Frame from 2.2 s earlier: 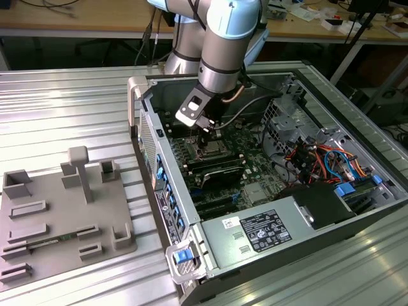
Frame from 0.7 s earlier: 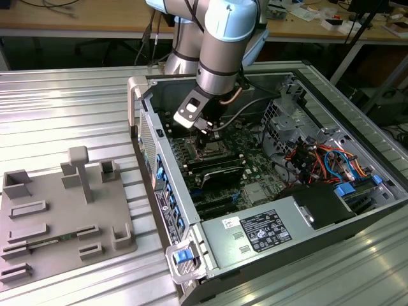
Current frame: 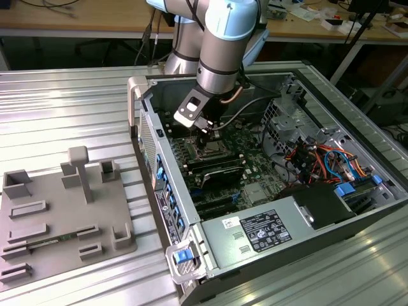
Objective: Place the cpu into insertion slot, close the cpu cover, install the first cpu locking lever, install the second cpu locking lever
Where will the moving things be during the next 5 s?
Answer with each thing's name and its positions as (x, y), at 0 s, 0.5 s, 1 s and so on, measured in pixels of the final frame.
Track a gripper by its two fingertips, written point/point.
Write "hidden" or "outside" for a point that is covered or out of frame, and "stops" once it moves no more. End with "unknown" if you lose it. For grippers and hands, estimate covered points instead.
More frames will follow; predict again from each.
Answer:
gripper: (203, 143)/(203, 143) (207, 142)/(207, 142) (214, 141)/(214, 140) (214, 141)/(214, 140) (214, 141)/(214, 140) (214, 141)/(214, 140) (215, 137)/(215, 137) (216, 134)/(216, 134) stops

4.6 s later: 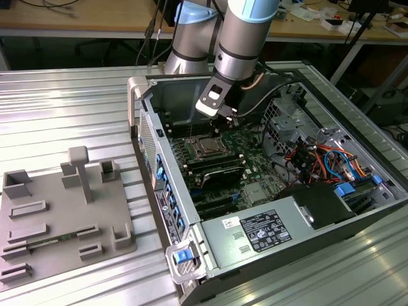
gripper: (216, 133)/(216, 133) (216, 132)/(216, 132) (216, 132)/(216, 132) (216, 132)/(216, 132) (216, 132)/(215, 132) (213, 132)/(213, 132) (211, 132)/(211, 131) (211, 129)/(211, 129) (209, 130)/(208, 130) (204, 131)/(203, 131) (204, 131)/(203, 130)

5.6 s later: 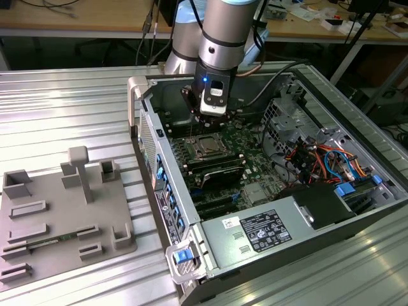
gripper: (204, 128)/(204, 128) (204, 128)/(203, 128) (203, 128)/(202, 128) (197, 129)/(197, 129) (196, 130)/(196, 130) (196, 131)/(195, 131) (192, 131)/(192, 131) stops

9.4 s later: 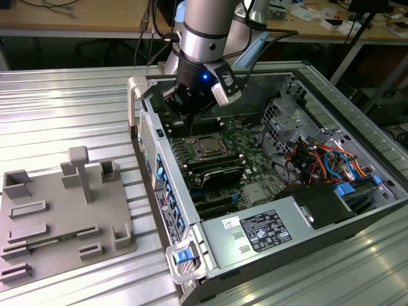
thin metal cpu locking lever: (192, 128) (193, 128) (193, 128) (194, 128) (195, 128) (197, 128) (198, 129) (200, 130) stops
gripper: (189, 123)/(189, 123) (190, 121)/(190, 121) (192, 120)/(192, 120) (195, 120)/(194, 120) (199, 119)/(199, 119) (203, 118)/(203, 119) stops

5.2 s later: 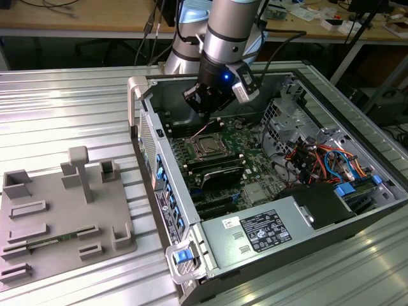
gripper: (206, 119)/(205, 119) (206, 121)/(206, 121) (207, 121)/(207, 121) (208, 121)/(207, 121) (208, 121)/(207, 121) (207, 122)/(207, 122) (209, 123)/(209, 123) (209, 124)/(209, 124) stops

